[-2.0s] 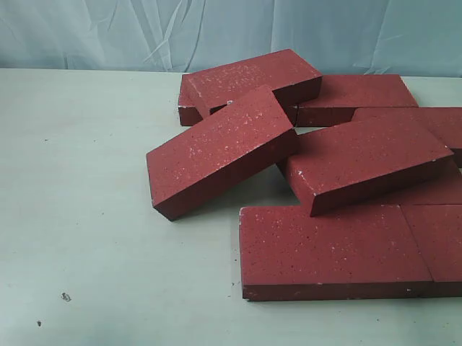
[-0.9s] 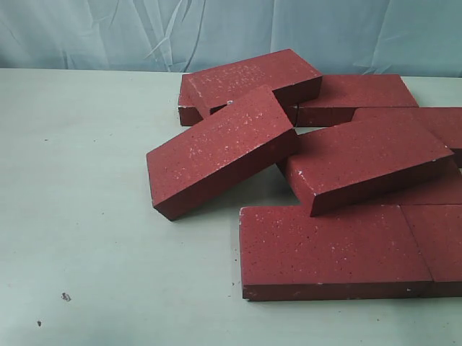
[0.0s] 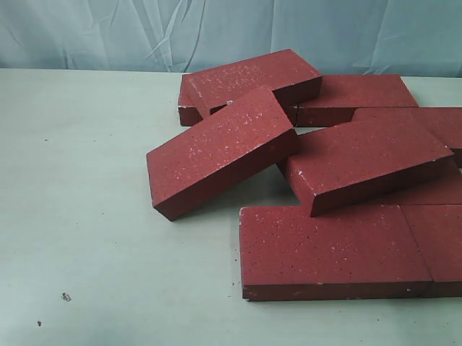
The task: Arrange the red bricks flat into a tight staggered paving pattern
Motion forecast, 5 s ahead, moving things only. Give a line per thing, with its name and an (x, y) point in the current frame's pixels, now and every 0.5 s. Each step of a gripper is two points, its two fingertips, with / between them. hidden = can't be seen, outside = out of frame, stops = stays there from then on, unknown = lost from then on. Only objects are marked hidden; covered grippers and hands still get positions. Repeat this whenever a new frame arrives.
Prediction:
red brick: (222, 152) (222, 152) (222, 152) (222, 152) (222, 152) (222, 152) (194, 163) (154, 180) stops
robot's right gripper: outside outside outside outside (448, 46)/(448, 46) (322, 101)/(322, 101) (261, 146)/(261, 146) (216, 161)/(216, 161) (275, 121)/(275, 121) (367, 114)/(367, 114) (437, 103)/(437, 103)

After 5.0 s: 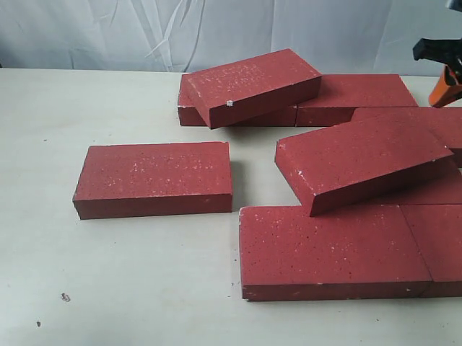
red brick: (363, 162) (363, 162) (348, 164) (310, 168) (275, 174) (240, 179) (204, 185) (204, 185) (204, 185) (202, 162) (200, 159)
robot's right gripper: (437, 103)/(437, 103) outside (447, 138)/(447, 138) (383, 141)/(383, 141) (337, 144)/(337, 144) (292, 155)/(292, 155) (276, 128)/(276, 128) (201, 192)/(201, 192) (172, 270)/(172, 270) (149, 205)/(149, 205) (147, 194)/(147, 194)

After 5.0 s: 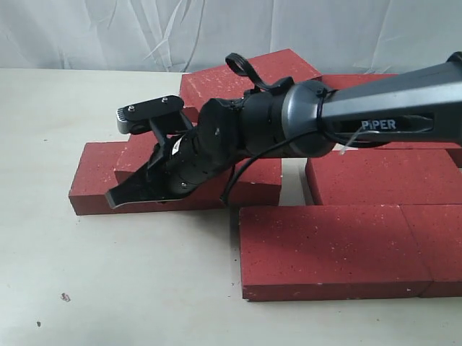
red brick: (151, 175) (166, 172) (166, 172) (166, 172) (136, 187) (97, 215) (97, 215) (106, 209) (149, 184) (157, 180) (157, 180)
red brick: (200, 159) (219, 147) (219, 147) (219, 147) (186, 152) (152, 168) (153, 168) (163, 164) (209, 143) (221, 139) (224, 139)
robot's right gripper: (147, 194)/(147, 194) (193, 186)/(193, 186) (140, 203)/(140, 203) (103, 165)/(103, 165) (87, 195)/(87, 195) (12, 156)/(12, 156) (61, 166)/(61, 166) (72, 180)/(72, 180) (125, 145)/(125, 145) (173, 99)/(173, 99) (148, 119)/(148, 119)

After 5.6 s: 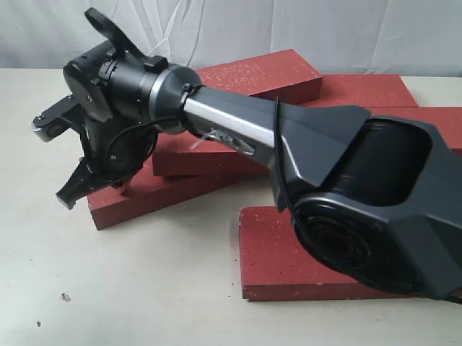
red brick: (157, 180) (120, 203) (95, 221) (109, 210) (138, 187) (144, 182) (134, 189) (93, 221) (82, 231) stops
red brick: (227, 140) (188, 155) (162, 167) (180, 156) (223, 144) (232, 141) (224, 146) (188, 167) (191, 168) (213, 160) (218, 159)
robot's right gripper: (114, 188)/(114, 188) (62, 232)/(62, 232) (6, 200)/(6, 200) (89, 174)/(89, 174) (152, 111)/(152, 111) (106, 167)/(106, 167) (98, 200)/(98, 200) (38, 255)/(38, 255) (43, 203)/(43, 203) (150, 136)/(150, 136) (125, 120)/(125, 120)

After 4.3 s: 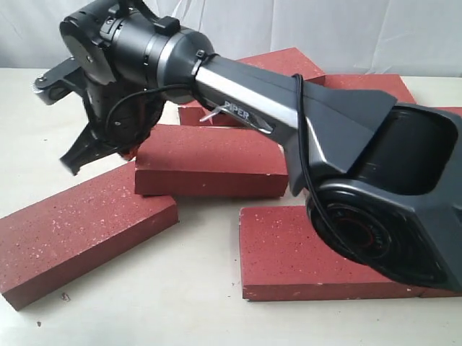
red brick: (212, 161) (216, 160) (221, 158) (224, 155) (224, 152) (223, 151) (223, 148) (232, 140) (237, 138) stops
robot's right gripper: (121, 157)/(121, 157) (137, 130)/(137, 130) (140, 134)/(140, 134) (216, 199)/(216, 199) (227, 162)/(227, 162) (202, 194)/(202, 194) (173, 181)/(173, 181) (196, 163)/(196, 163) (209, 165)/(209, 165) (204, 151)/(204, 151) (237, 127)/(237, 127)

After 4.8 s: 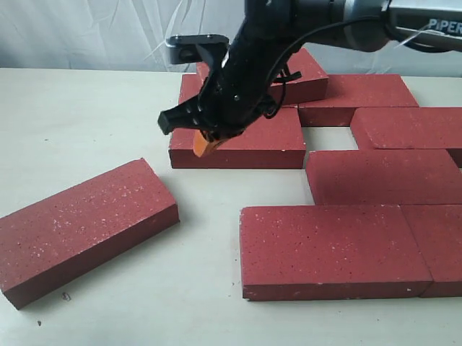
robot's left gripper: outside outside outside outside outside outside outside (23, 42)/(23, 42) (116, 111)/(117, 111) (149, 133)/(149, 133) (173, 142)/(173, 142)
robot's right gripper: (200, 150)/(200, 150) (285, 101)/(285, 101) (336, 115)/(336, 115) (331, 107)/(331, 107) (334, 112)/(334, 112) (347, 124)/(347, 124) (348, 134)/(348, 134) (347, 130)/(347, 130) (336, 134)/(336, 134) (315, 131)/(315, 131) (315, 126)/(315, 126)

